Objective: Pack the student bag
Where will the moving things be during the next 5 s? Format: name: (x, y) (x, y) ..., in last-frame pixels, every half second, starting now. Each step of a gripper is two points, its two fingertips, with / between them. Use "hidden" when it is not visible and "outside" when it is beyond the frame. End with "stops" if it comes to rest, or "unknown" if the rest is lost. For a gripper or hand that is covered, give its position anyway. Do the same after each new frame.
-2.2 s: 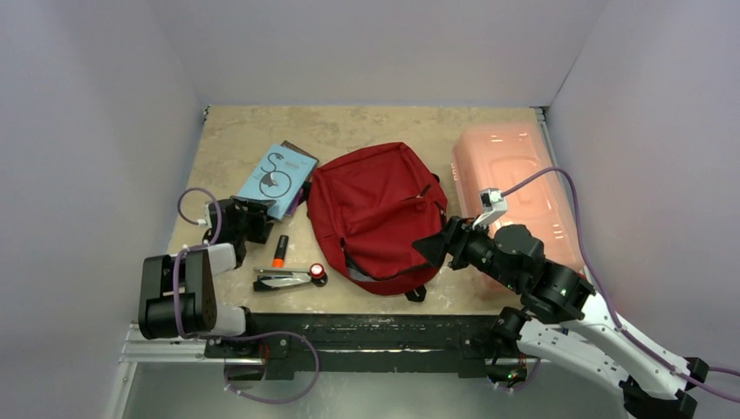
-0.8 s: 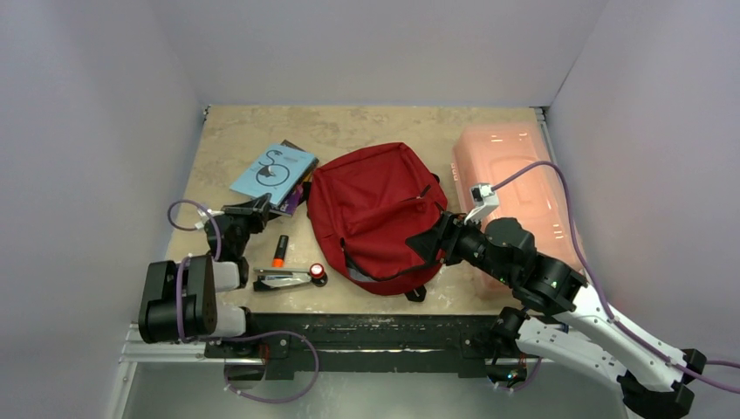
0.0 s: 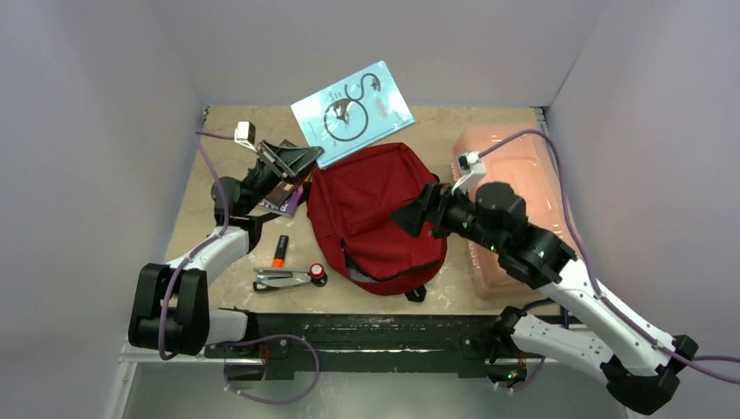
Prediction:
light blue book: (353, 113) (379, 148) (393, 177) (404, 195) (413, 201) (437, 201) (466, 202) (481, 211) (470, 235) (449, 241) (427, 247)
robot's left gripper: (321, 148)/(320, 147) (341, 172)/(340, 171) (348, 191)/(347, 191) (357, 205)/(356, 205) (361, 203)/(357, 204) (338, 208)/(355, 214) (393, 266)/(408, 285) (403, 260)/(409, 267) (391, 230)/(392, 231) (381, 190)/(382, 191) (388, 179)/(389, 181)
robot's right gripper: (392, 213)/(416, 211) (418, 167)/(430, 171) (421, 197)/(422, 197) (428, 220)/(427, 217) (430, 225)/(430, 224) (468, 210)/(470, 211) (485, 218)/(487, 219) (480, 226)/(483, 227) (474, 250)/(477, 251) (455, 266)/(458, 267) (442, 273)/(444, 274)

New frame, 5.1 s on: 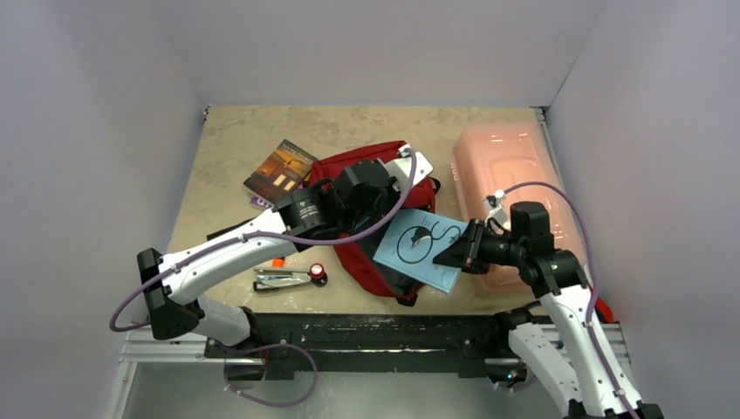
light blue book: (421, 249) (380, 241) hidden hidden hidden hidden hidden hidden hidden hidden hidden
robot's left gripper: (391, 183)/(392, 184) (389, 199)/(389, 201) (388, 206)/(388, 208) (381, 203)/(381, 205) (378, 201)/(379, 202) (377, 199)/(378, 201) (376, 196)/(377, 197) (376, 216)/(377, 217) (338, 219)/(363, 236) (238, 196)/(260, 171) (229, 197)/(238, 171)
robot's right gripper: (434, 260)/(436, 262) (382, 243)/(384, 245) (378, 211)/(379, 214) (370, 195)/(371, 197) (371, 186)/(381, 204) (363, 206)/(383, 228) (367, 235)/(395, 241) (406, 234)/(433, 228) (407, 225)/(437, 220) (406, 228)/(436, 221) (414, 229)/(441, 222)

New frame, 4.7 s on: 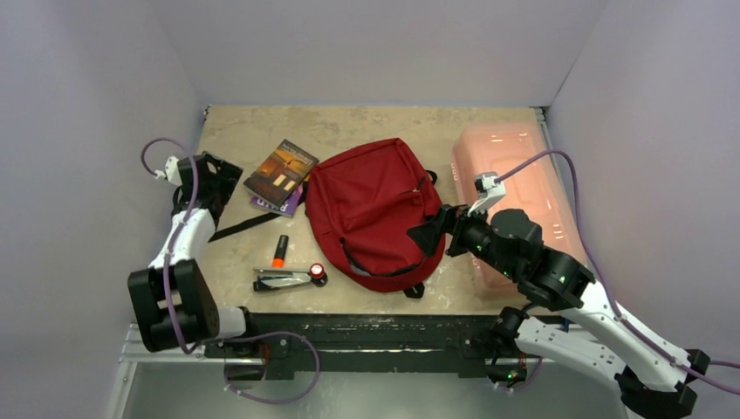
brown and orange book: (281, 172) (281, 172) (282, 172) (283, 171) (281, 153) (347, 145) (387, 164) (415, 183) (445, 179) (475, 172) (431, 200)
robot's left gripper: (224, 198)/(238, 170) (236, 189)/(243, 166) (247, 189)/(250, 171) (252, 180)/(252, 178) (248, 162)/(248, 159) (310, 145)/(310, 143) (347, 159)/(347, 157) (379, 178)/(379, 176) (401, 191)/(400, 185) (394, 203)/(401, 201) (393, 191)/(395, 211)
robot's right gripper: (409, 229)/(438, 222) (415, 229)/(442, 222) (418, 227)/(445, 221) (416, 227)/(442, 222) (403, 225)/(430, 222) (368, 209)/(393, 211) (378, 197)/(397, 209) (396, 199)/(403, 205) (423, 196)/(425, 197) (454, 191)/(457, 191) (405, 234)/(408, 233)

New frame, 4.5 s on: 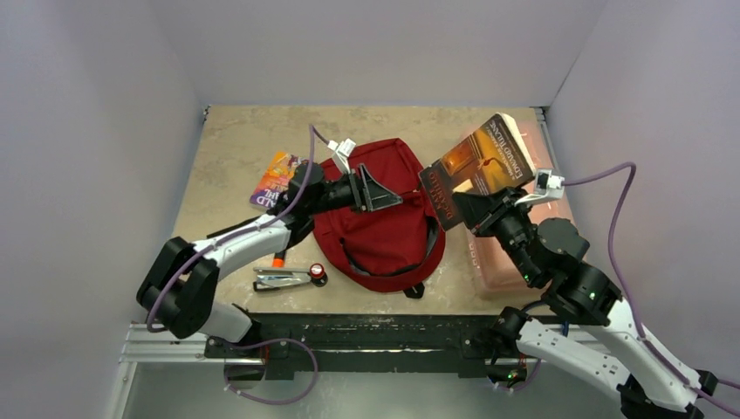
brown and orange book: (478, 171) (427, 202) (397, 221) (388, 182) (383, 175) (391, 174) (408, 168) (459, 172) (497, 204) (493, 206) (487, 208)
robot's left gripper: (393, 200)/(401, 199) (394, 194)/(394, 214) (394, 216)/(392, 219) (386, 177)/(385, 179) (378, 172)/(378, 171) (377, 166)/(377, 164) (350, 197)/(360, 193) (374, 250)/(392, 266) (396, 251)/(410, 270) (396, 251)/(409, 269) (396, 253)/(397, 255)
robot's right gripper: (455, 192)/(458, 193) (403, 238)/(405, 236) (399, 248)/(401, 245) (391, 238)/(405, 228) (396, 201)/(403, 197) (389, 195)/(390, 195) (411, 192)/(412, 193) (458, 194)/(460, 195) (493, 228)/(496, 229) (491, 230)/(493, 231) (483, 229)/(486, 229)

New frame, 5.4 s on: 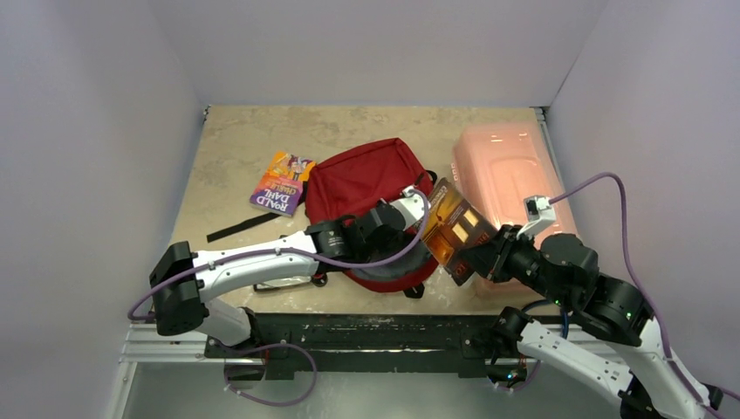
brown and orange book: (458, 231) (425, 268) (404, 241) hidden hidden hidden hidden hidden hidden hidden hidden
robot's left gripper: (384, 218)/(385, 220) (385, 195)/(386, 196) (379, 197)/(380, 198) (385, 203)/(386, 205) stops
robot's right gripper: (460, 250)/(463, 250) (438, 280)/(440, 280) (410, 258)/(412, 260) (394, 223)/(395, 225) (379, 210)/(380, 212) (368, 213)/(378, 224) (369, 228)/(386, 245) (368, 230)/(372, 235) (371, 200)/(374, 205) (378, 217)/(395, 228) (410, 245)/(429, 245)

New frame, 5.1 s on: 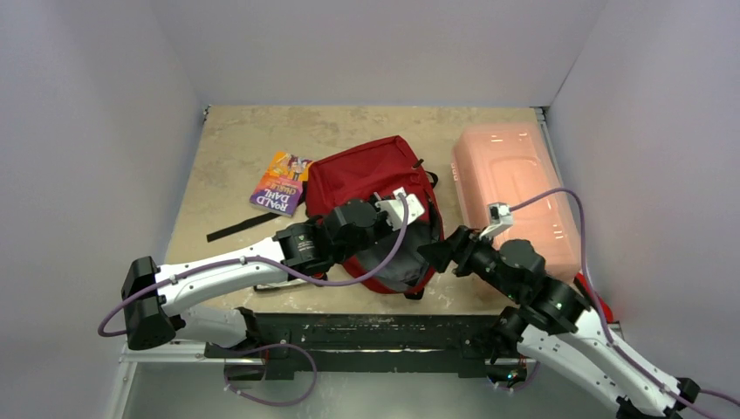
purple Roald Dahl book: (282, 184) (282, 184) (282, 184) (283, 182) (285, 178) (286, 176) (286, 175) (286, 175) (288, 175) (289, 175) (296, 174)
robot's left gripper: (388, 207)/(389, 208) (357, 226)/(382, 254) (276, 205)/(309, 195) (268, 221)/(278, 191) (282, 211)/(287, 188) (283, 211)/(289, 194) (247, 155)/(269, 142) (259, 181)/(281, 173) (261, 179)/(282, 169) (264, 179)/(284, 168) (270, 179)/(282, 172)
robot's right gripper: (419, 247)/(438, 247) (434, 236)/(456, 232) (436, 238)/(457, 234) (441, 241)/(461, 237) (435, 239)/(455, 235) (420, 237)/(441, 234) (414, 238)/(435, 234) (420, 237)/(439, 232) stops

